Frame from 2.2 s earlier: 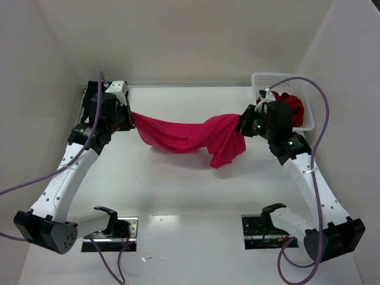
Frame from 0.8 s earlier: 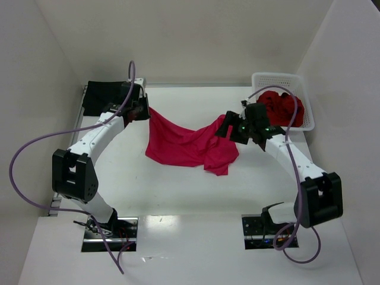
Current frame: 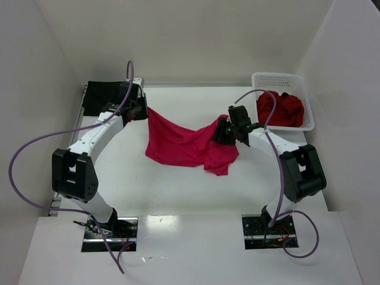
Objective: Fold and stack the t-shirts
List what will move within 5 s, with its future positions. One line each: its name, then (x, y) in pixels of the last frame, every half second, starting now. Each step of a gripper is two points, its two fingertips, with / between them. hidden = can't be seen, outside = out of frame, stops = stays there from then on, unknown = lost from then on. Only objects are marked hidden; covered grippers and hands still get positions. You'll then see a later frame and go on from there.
pink t-shirt: (190, 142) (190, 142) (184, 117) (176, 90) (178, 84) (182, 86) (177, 94) (177, 120) (174, 102) (178, 100) (180, 131)
robot's left gripper: (147, 115)/(147, 115) (146, 114)/(146, 114) (136, 98)/(136, 98) (101, 58)/(101, 58) (96, 53)/(96, 53) (101, 48)/(101, 48) (81, 58)/(81, 58) (68, 71)/(68, 71) (91, 96)/(91, 96) (82, 84)/(82, 84) (49, 88)/(49, 88)
robot's right gripper: (211, 140)/(219, 142) (212, 131)/(212, 131) (215, 81)/(215, 81) (250, 44)/(250, 44) (263, 31)/(263, 31) (265, 28)/(265, 28) (284, 29)/(284, 29) (291, 34)/(291, 34) (265, 58)/(265, 58) (272, 45)/(272, 45) (319, 43)/(319, 43)

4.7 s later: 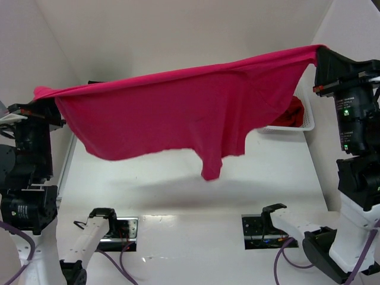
pink t-shirt: (185, 106) (175, 153) (172, 144) (167, 129) (161, 122) (159, 125) (165, 117) (173, 106) (177, 115) (177, 144) (169, 154)
robot's left gripper: (49, 88)/(49, 88) (100, 114)/(100, 114) (111, 122)/(111, 122) (104, 97)/(104, 97) (104, 93)/(104, 93) (100, 96)/(100, 96) (97, 106)/(97, 106) (98, 104)/(98, 104) (77, 75)/(77, 75) (61, 98)/(61, 98) (97, 125)/(97, 125)
robot's right gripper: (319, 43)/(319, 43) (254, 88)/(254, 88) (241, 99)/(241, 99) (234, 75)/(234, 75) (224, 72)/(224, 72) (220, 78)/(220, 78) (213, 97)/(213, 97) (222, 86)/(222, 86) (272, 54)/(272, 54) (323, 59)/(323, 59) (253, 99)/(253, 99)

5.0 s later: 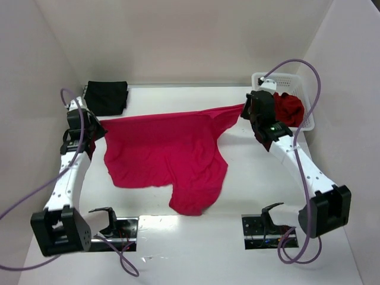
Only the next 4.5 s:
pink t-shirt: (169, 154) (167, 146) (173, 94) (172, 92) (170, 95) (170, 101) (181, 139) (179, 152) (168, 147) (169, 131)
robot's left gripper: (101, 127)/(101, 127) (104, 111)/(104, 111) (82, 75)/(82, 75) (54, 83)/(54, 83) (54, 82)/(54, 82) (64, 81)/(64, 81) (54, 111)/(54, 111) (93, 113)/(93, 113) (101, 124)/(101, 124) (98, 101)/(98, 101)
robot's right gripper: (247, 105)/(247, 105) (239, 99)/(239, 99) (268, 56)/(268, 56) (327, 51)/(327, 51) (307, 48)/(307, 48) (304, 50)/(304, 50) (350, 80)/(350, 80) (281, 93)/(281, 93) (256, 109)/(256, 109) (257, 92)/(257, 92)

